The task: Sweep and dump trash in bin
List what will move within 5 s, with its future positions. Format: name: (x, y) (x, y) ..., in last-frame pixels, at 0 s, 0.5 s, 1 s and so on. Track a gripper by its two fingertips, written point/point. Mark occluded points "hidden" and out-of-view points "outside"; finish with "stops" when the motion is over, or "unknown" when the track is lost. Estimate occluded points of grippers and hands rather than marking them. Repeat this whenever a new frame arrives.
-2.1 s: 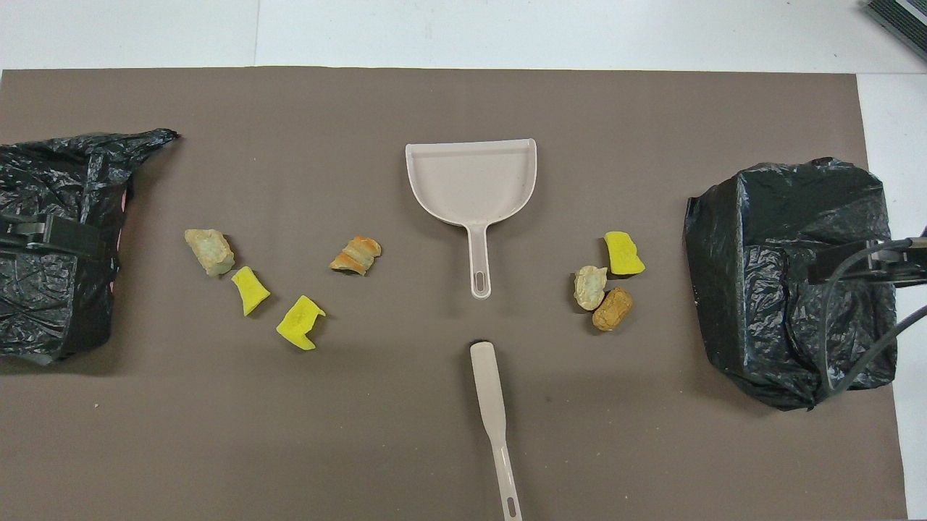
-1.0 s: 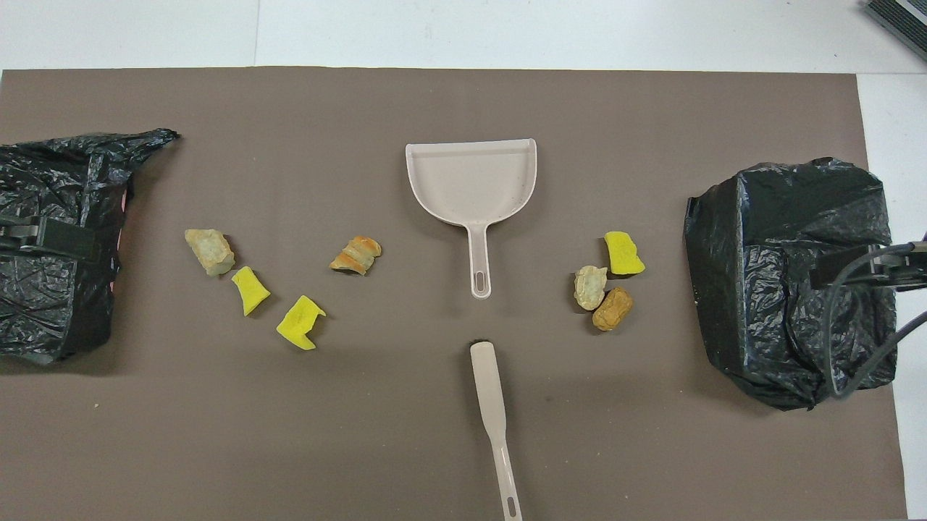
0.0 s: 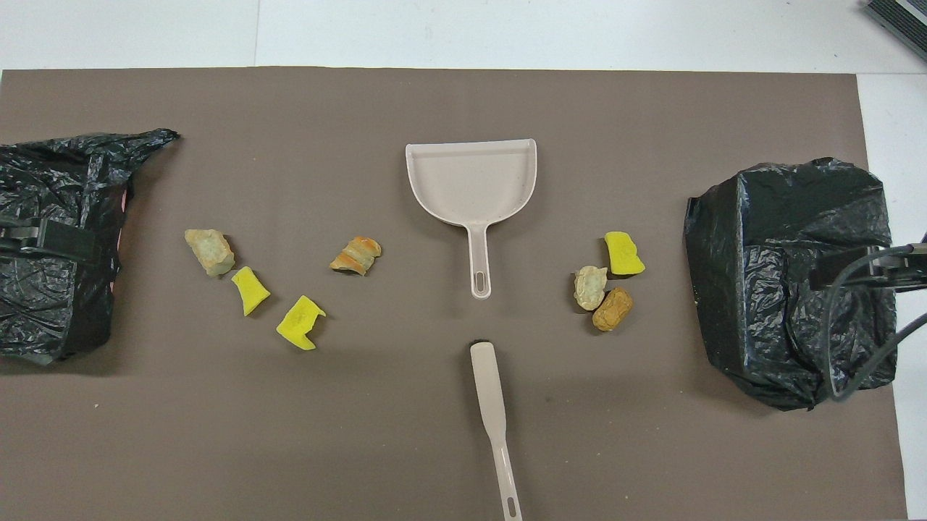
beige hand brush: (494, 426) (494, 426) (494, 426) (494, 426) (494, 426) (494, 426) (494, 426) (496, 426) (470, 411) (396, 360) (310, 310)
robot's left gripper: (89, 253)/(6, 252) (93, 258)/(9, 257) (178, 277)/(103, 272) (339, 307)/(269, 307) (451, 371)/(386, 371) (520, 428)/(462, 431) (539, 463)/(484, 468) (528, 455)/(491, 461) (499, 451)/(484, 454) (421, 389)/(405, 395) (325, 328)/(309, 334)
robot's right gripper: (895, 281)/(816, 279) (893, 283)/(814, 281) (893, 283)/(814, 281) (893, 283)/(814, 282) (890, 285)/(812, 283) (887, 289)/(809, 287) (887, 292)/(809, 290) (886, 294)/(808, 293) (885, 295)/(807, 293) (847, 278)/(769, 279) (667, 239)/(599, 229)

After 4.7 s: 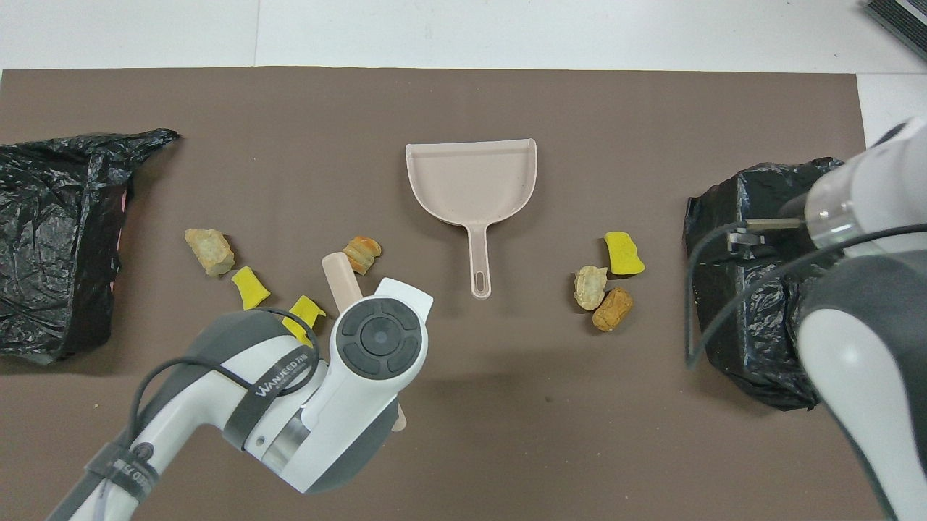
beige dustpan: (472, 194) (472, 194) (472, 194) (472, 194) (472, 194) (492, 177) (496, 201) (479, 262) (459, 301) (448, 310) (448, 310)
beige hand brush: (364, 336) (279, 295) (194, 254) (146, 266) (182, 291) (250, 312) (274, 307) (253, 306) (253, 323) (314, 346) (402, 376)
pale bread chunk: (210, 250) (210, 250) (210, 250) (210, 250) (232, 259) (281, 272) (305, 279) (309, 283) (309, 284) (341, 289) (424, 306)
small yellow sponge piece: (251, 289) (251, 289) (251, 289) (251, 289) (257, 298) (283, 314) (301, 323) (305, 327) (304, 327) (348, 332) (432, 348)
notched yellow sponge piece: (300, 323) (300, 323) (300, 323) (300, 323) (300, 323) (314, 324) (330, 326) (336, 327) (336, 327) (379, 324) (457, 335)
striped croissant piece: (356, 255) (356, 255) (356, 255) (356, 255) (356, 255) (356, 255) (356, 255) (356, 255) (356, 255) (367, 251) (375, 249)
robot's left gripper: (386, 365)/(371, 371) (291, 312)/(275, 317) (208, 284)/(191, 287) (134, 295)/(117, 295) (178, 325)/(162, 323) (256, 341)/(240, 342) (295, 345)/(280, 347) (256, 328)/(239, 329) (250, 354)/(234, 354) (319, 373)/(304, 374) (416, 404)/(401, 406)
robot's right gripper: (781, 263)/(705, 261) (609, 239)/(546, 227) (529, 246)/(472, 237) (502, 264)/(449, 263) (490, 267)/(464, 267) (501, 255)/(483, 255) (586, 254)/(572, 267) (577, 290)/(572, 308) (550, 314)/(546, 333) (537, 325)/(532, 343) (537, 324)/(532, 343)

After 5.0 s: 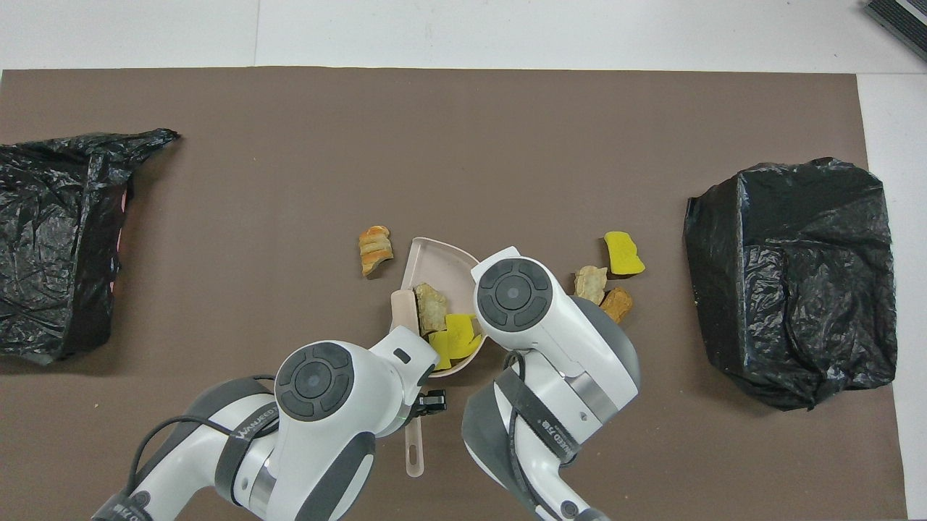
beige dustpan: (448, 310) (446, 308) (446, 307) (446, 307) (445, 306) (490, 263) (619, 215) (789, 228) (849, 254) (864, 268) (861, 269)
beige hand brush: (408, 378) (359, 311) (339, 289) (399, 344) (356, 319) (316, 295) (360, 320) (406, 382) stops
pale bread chunk: (430, 307) (417, 295) (417, 295) (436, 311) (422, 313) (465, 272) (584, 225) (752, 239) (811, 265) (818, 284) (774, 269)
small yellow sponge piece: (437, 349) (403, 331) (400, 330) (430, 353) (411, 349) (452, 309) (569, 268) (741, 285) (814, 309) (847, 321) (844, 324)
notched yellow sponge piece: (462, 336) (455, 321) (455, 321) (460, 343) (454, 339) (498, 301) (623, 261) (790, 276) (863, 290) (882, 292) (868, 287)
striped croissant piece: (375, 249) (375, 249) (375, 249) (436, 284) (430, 278) (476, 235) (595, 181) (757, 194) (809, 221) (817, 240) (776, 296)
robot's left gripper: (420, 405)/(404, 407) (375, 341)/(359, 344) (340, 312)/(325, 312) (398, 371)/(384, 368) (358, 346)/(343, 345) (317, 318)/(302, 319) (373, 347)/(358, 349) (421, 410)/(406, 412) (421, 378)/(376, 389) (348, 293)/(292, 304) (241, 262)/(180, 266)
robot's right gripper: (537, 324)/(532, 343) (537, 325)/(532, 343) (537, 325)/(531, 343) (536, 327)/(530, 345) (536, 326)/(530, 344) (580, 292)/(573, 310) (734, 253)/(726, 274) (914, 268)/(909, 289) outside outside outside

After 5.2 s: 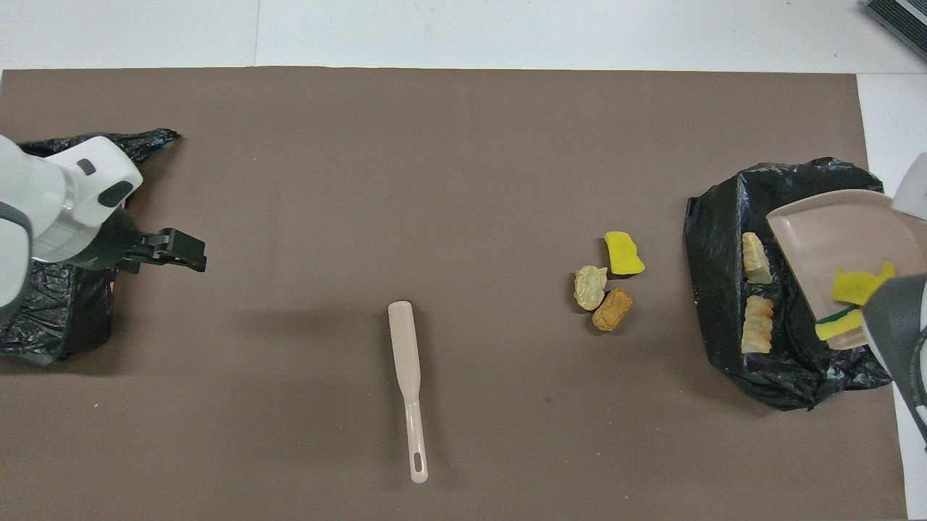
beige dustpan: (862, 268) (855, 266) (839, 277) (781, 288) (637, 225) (531, 190) (448, 163) (423, 176) (417, 190) stops
small yellow sponge piece: (840, 324) (816, 323) (792, 329) hidden hidden (792, 329) stops
notched yellow sponge piece: (863, 285) (812, 282) (782, 287) hidden hidden (782, 287) stops
robot's left gripper: (196, 262)/(134, 264) (136, 245)/(66, 245) (106, 247)/(30, 247) (102, 251)/(26, 251) (102, 257)/(24, 256) (102, 257)/(23, 256) (100, 257)/(21, 256) (97, 257)/(18, 256) (91, 256)/(11, 256) (93, 256)/(13, 256) (137, 250)/(61, 245)
robot's right gripper: outside outside outside outside (748, 300)/(730, 319) (566, 289)/(544, 295) (467, 250)/(447, 253) (439, 260)/(420, 262) (435, 266)/(416, 268) (454, 240)/(400, 242) (478, 299)/(411, 303)

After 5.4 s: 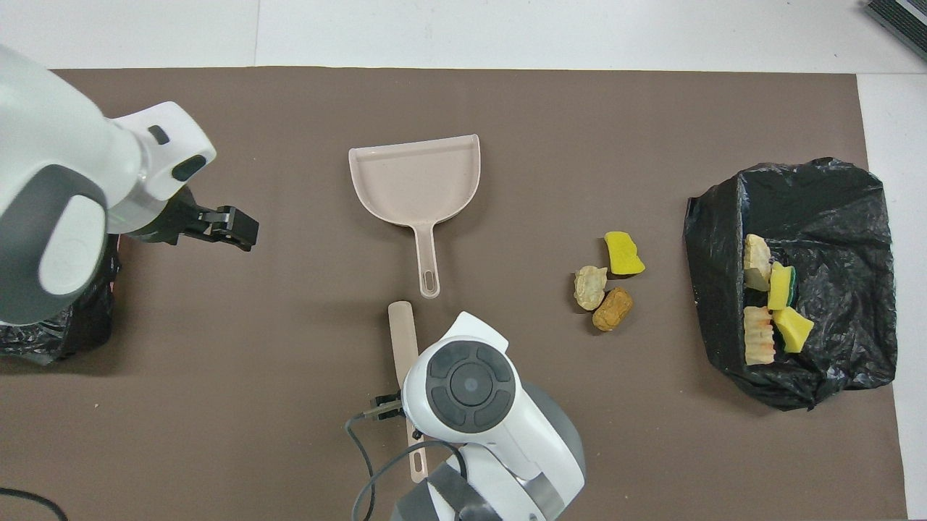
beige dustpan: (417, 194) (417, 194) (417, 194) (416, 194) (411, 188) (399, 167) (398, 185) (410, 224) (450, 273) (461, 305) (462, 309)
beige hand brush: (408, 385) (408, 385) (408, 385) (414, 387) (474, 381) (596, 336) (667, 293) (653, 313) (594, 329) (538, 329) (531, 320)
curved yellow sponge piece: (623, 253) (623, 253) (623, 253) (623, 253) (623, 253) (623, 253) (623, 253) (612, 256) (556, 271) (494, 293) (467, 289)
small pale bread roll: (589, 287) (589, 287) (589, 287) (589, 287) (589, 287) (589, 287) (589, 287) (582, 289) (542, 304) (492, 327) (469, 327)
golden brown nugget: (613, 308) (613, 308) (613, 308) (613, 308) (613, 308) (613, 308) (613, 308) (606, 312) (566, 331) (515, 359) (495, 355)
robot's left gripper: (242, 242)/(174, 236) (363, 226)/(302, 226) (424, 241)/(368, 242) (445, 256)/(397, 259) (428, 256)/(411, 258) (393, 236)/(375, 234) (344, 247)/(330, 235) (333, 256)/(325, 240) (374, 298)/(371, 280) (389, 335)/(387, 317) (402, 332)/(400, 314)
robot's right gripper: (456, 389)/(396, 401) (444, 405)/(389, 420) (437, 417)/(393, 431) (428, 425)/(413, 430) (494, 421)/(478, 426) (615, 375)/(598, 378) (694, 328)/(677, 331) (674, 345)/(658, 347) (613, 365)/(598, 368) (541, 375)/(527, 377) (557, 353)/(541, 354)

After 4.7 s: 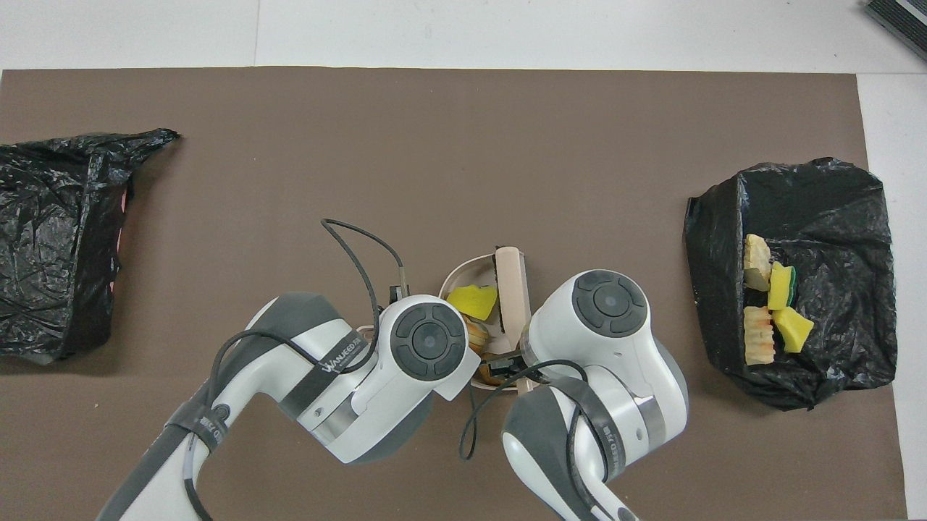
beige dustpan: (465, 317) (454, 295) (432, 257) (358, 214) (235, 200) (97, 213) (27, 220) (7, 224) hidden hidden hidden
beige hand brush: (517, 329) (536, 331) (551, 360) (461, 407) (458, 423) (469, 425) (474, 423) stops
curved yellow sponge piece: (472, 301) (454, 276) (418, 240) (342, 197) (228, 181) (96, 192) hidden hidden hidden hidden (1, 220)
small pale bread roll: (474, 336) (456, 315) (420, 282) (345, 241) (228, 229) (94, 241) hidden hidden hidden (22, 258) (22, 258)
golden brown nugget: (497, 369) (485, 341) (457, 303) (381, 263) (261, 254) (122, 267) hidden hidden hidden (55, 255) (55, 255)
robot's left gripper: (400, 339)/(398, 321) (393, 322)/(390, 304) (343, 281)/(340, 263) (258, 241)/(255, 221) (120, 224)/(119, 203) outside outside outside outside outside outside
robot's right gripper: (528, 371)/(513, 373) (589, 345)/(572, 346) (565, 417)/(547, 418) (470, 449)/(453, 448) (469, 465)/(453, 465) (482, 470)/(466, 471) (485, 462)/(469, 463) (488, 460)/(466, 461) (511, 413)/(455, 412) (585, 308)/(526, 305) (624, 255)/(563, 253)

